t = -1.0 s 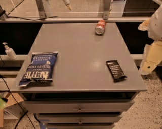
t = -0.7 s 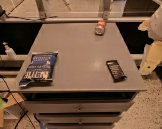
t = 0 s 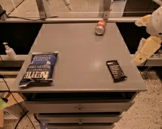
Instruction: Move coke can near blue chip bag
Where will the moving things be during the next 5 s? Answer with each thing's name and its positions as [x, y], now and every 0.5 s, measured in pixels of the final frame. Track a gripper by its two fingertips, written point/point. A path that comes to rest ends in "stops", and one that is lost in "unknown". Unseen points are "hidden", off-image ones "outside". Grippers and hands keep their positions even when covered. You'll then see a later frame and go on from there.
yellow-fingered robot gripper: [134, 63]/[136, 23] [130, 55]/[136, 18] [123, 51]/[131, 17] [111, 44]/[123, 16] [102, 37]/[118, 16] [98, 34]/[115, 16] [97, 33]/[112, 17] [94, 31]/[107, 17] [92, 29]/[104, 18] [92, 29]/[102, 19] [91, 28]/[101, 19]

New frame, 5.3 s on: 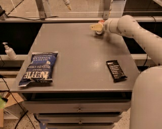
red coke can: [100, 27] [100, 26] [96, 20] [90, 13] [85, 12] [81, 16] [75, 24] [68, 31] [63, 40] [62, 46] [63, 48]
yellow-fingered robot gripper: [90, 27]/[100, 20] [93, 28]/[100, 22] [92, 25]/[99, 19] [87, 21]/[95, 14] [83, 20]/[91, 12] [80, 23]/[88, 15] [75, 31]/[83, 22] [70, 39]/[77, 29] [66, 47]/[73, 37] [64, 52]/[71, 42] [63, 55]/[72, 45]

